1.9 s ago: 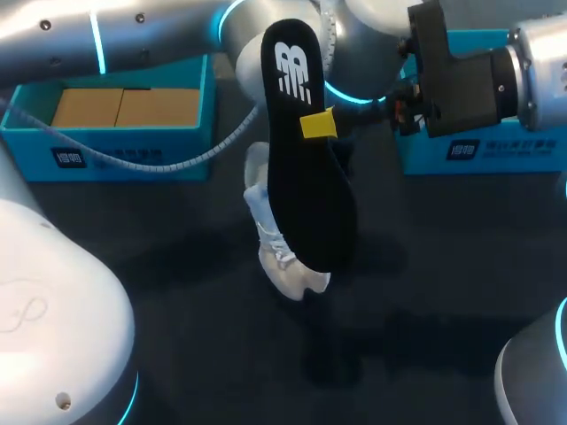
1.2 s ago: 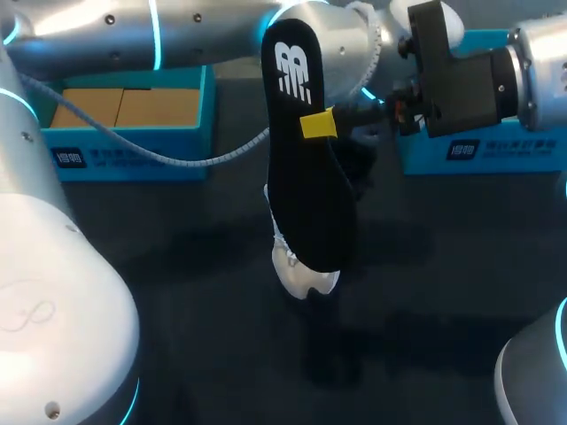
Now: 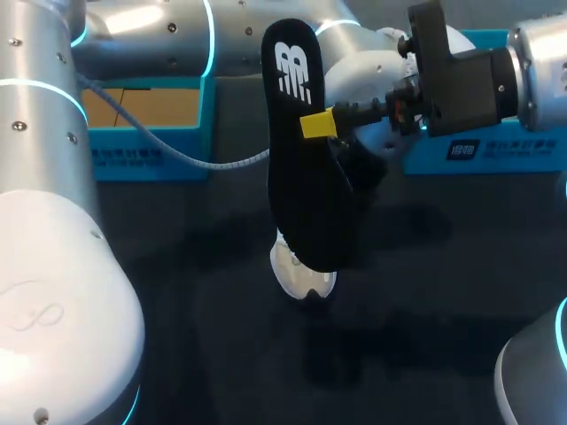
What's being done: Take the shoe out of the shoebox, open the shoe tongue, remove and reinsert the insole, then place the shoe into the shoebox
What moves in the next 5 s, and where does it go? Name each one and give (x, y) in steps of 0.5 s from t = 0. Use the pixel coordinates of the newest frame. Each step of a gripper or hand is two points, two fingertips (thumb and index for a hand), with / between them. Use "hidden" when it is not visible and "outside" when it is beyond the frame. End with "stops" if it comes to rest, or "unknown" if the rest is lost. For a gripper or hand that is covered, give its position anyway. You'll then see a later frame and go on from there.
black and blue insole: (307, 152) (307, 152) (307, 152) (307, 152) (314, 140) (323, 124) (344, 106) (346, 96) (347, 96) (350, 98) (353, 93)
robot's left gripper: (320, 219)/(310, 215) (341, 198)/(301, 189) (329, 174)/(282, 171) (303, 168)/(254, 169) (298, 165)/(250, 173) (306, 139)/(261, 158) (298, 108)/(263, 138) (289, 91)/(267, 129) (285, 75)/(271, 118) (285, 65)/(276, 111) (292, 72)/(286, 118)
robot's right gripper: (302, 128)/(303, 127) (302, 128)/(303, 127) (302, 128)/(303, 127) (302, 128)/(303, 127) (302, 128)/(303, 127) (317, 100)/(317, 99) (351, 70)/(351, 71) (352, 59)/(352, 60) (349, 65)/(349, 66) (357, 62)/(357, 63) (357, 61)/(358, 62)

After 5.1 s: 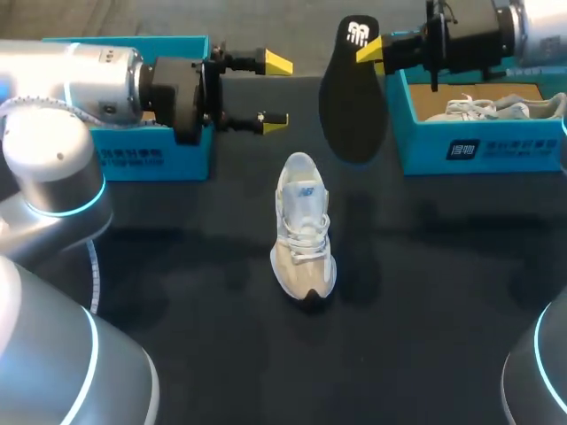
black and blue insole: (353, 92) (329, 103) (325, 105) (321, 107) (320, 106) (314, 105) (302, 105) (290, 102) (282, 98) (276, 94) (270, 95)
robot's left gripper: (291, 72)/(287, 118) (305, 77)/(302, 122) (313, 90)/(312, 113) (317, 101)/(316, 112) (317, 105)/(317, 108) (313, 104)/(313, 107) (299, 103)/(299, 106) (287, 99)/(287, 102) (284, 99)/(284, 102) (281, 97)/(281, 100) (264, 88)/(265, 92)
robot's right gripper: (357, 60)/(357, 61) (330, 72)/(330, 73) (326, 75)/(326, 76) (322, 77)/(323, 78) (321, 77)/(321, 78) (319, 65)/(325, 94) (332, 66)/(340, 107) (350, 82)/(356, 123) (356, 87)/(362, 127) stops

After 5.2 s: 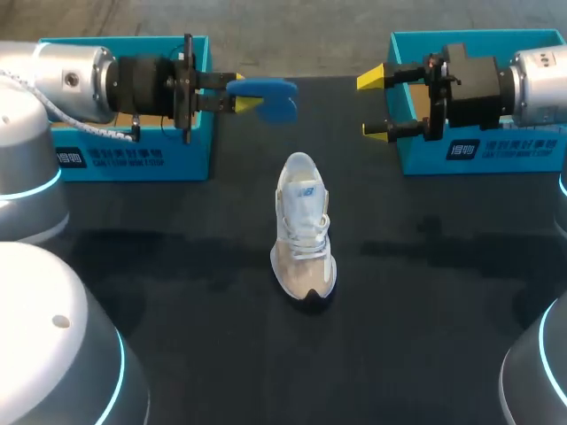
black and blue insole: (268, 96) (266, 89) (263, 87) (260, 83) (260, 89) (262, 102) (269, 119) (280, 134) (287, 137) (292, 136) (294, 136)
robot's left gripper: (263, 93)/(262, 97) (262, 87)/(262, 91) (262, 84)/(262, 87) (255, 72)/(255, 73) (259, 70)/(259, 69) (258, 79)/(258, 76) (262, 88)/(262, 85) (278, 111)/(277, 108) (283, 112)/(282, 109) (290, 109)/(289, 107) (290, 109)/(289, 106)
robot's right gripper: (357, 87)/(362, 127) (357, 87)/(362, 127) (357, 87)/(362, 128) (357, 87)/(362, 128) (357, 87)/(362, 128) (357, 87)/(362, 128) (357, 87)/(362, 128) (348, 78)/(360, 119) (326, 57)/(355, 98) (304, 48)/(346, 83) (290, 50)/(345, 74)

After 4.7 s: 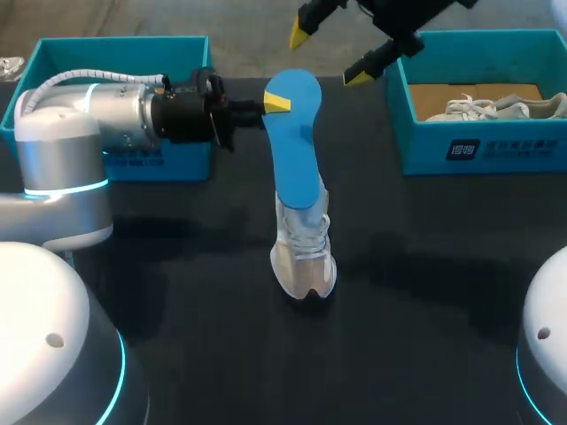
hand on the right: outside outside outside outside outside outside outside (485, 17)/(499, 21) (531, 23)/(541, 30) outside outside
robot's right gripper: (293, 48)/(341, 79) (294, 52)/(352, 71) (279, 53)/(341, 65) (278, 64)/(343, 66) (275, 64)/(340, 64) (272, 74)/(336, 71) (263, 86)/(326, 83) (260, 85)/(323, 82) (272, 65)/(334, 71) (329, 65)/(385, 79) (341, 73)/(381, 93)

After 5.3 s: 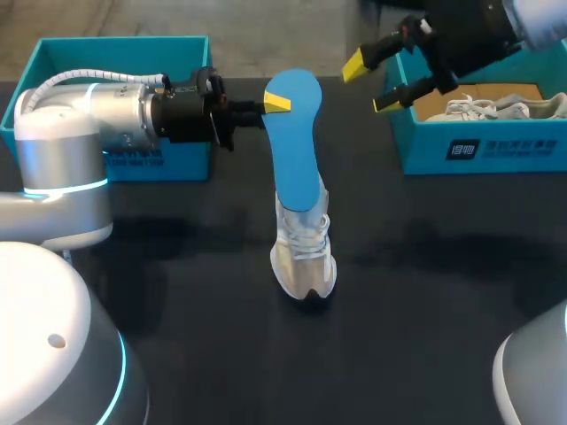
black and blue insole: (294, 136) (294, 136) (294, 136) (294, 133) (291, 117) (288, 101) (284, 82) (282, 67) (282, 68) (285, 73) (285, 88)
hand on the left: outside outside outside outside outside outside outside outside (306, 18)/(292, 28) (272, 51)/(255, 60) (273, 65)/(259, 78)
hand on the right: outside outside outside outside outside outside (444, 12)/(453, 25) (439, 19)/(444, 31) (416, 31)/(423, 43) (405, 37)/(411, 52) (402, 41)/(408, 56)
robot's left gripper: (290, 109)/(289, 106) (290, 109)/(289, 106) (290, 109)/(289, 106) (290, 109)/(289, 106) (290, 106)/(290, 104) (284, 95)/(284, 94) (281, 78)/(281, 78) (279, 71)/(279, 73) (279, 73)/(279, 76) (281, 76)/(281, 79) (284, 87)/(284, 90)
robot's right gripper: (345, 79)/(373, 105) (362, 83)/(372, 116) (367, 81)/(374, 116) stops

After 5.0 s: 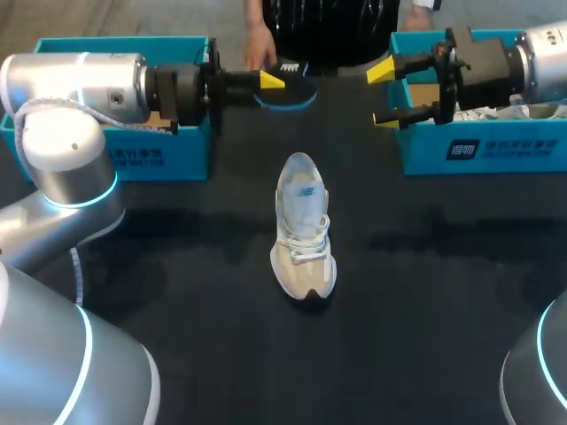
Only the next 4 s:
black and blue insole: (285, 88) (288, 87) (293, 90) (304, 90) (314, 90) (322, 90) (321, 89) (324, 88) (332, 83)
robot's left gripper: (284, 87)/(284, 90) (285, 89)/(285, 91) (290, 92)/(290, 94) (298, 92)/(298, 95) (313, 92)/(313, 95) (319, 93)/(319, 95) (318, 91)/(318, 93) (314, 82)/(315, 99) (284, 77)/(287, 113)
robot's right gripper: (367, 81)/(373, 118) (367, 81)/(373, 118) (367, 81)/(372, 118) (341, 83)/(348, 119) (325, 83)/(331, 115) (320, 93)/(323, 109) (322, 102)/(322, 106) (324, 102)/(324, 104) (334, 95)/(334, 97)

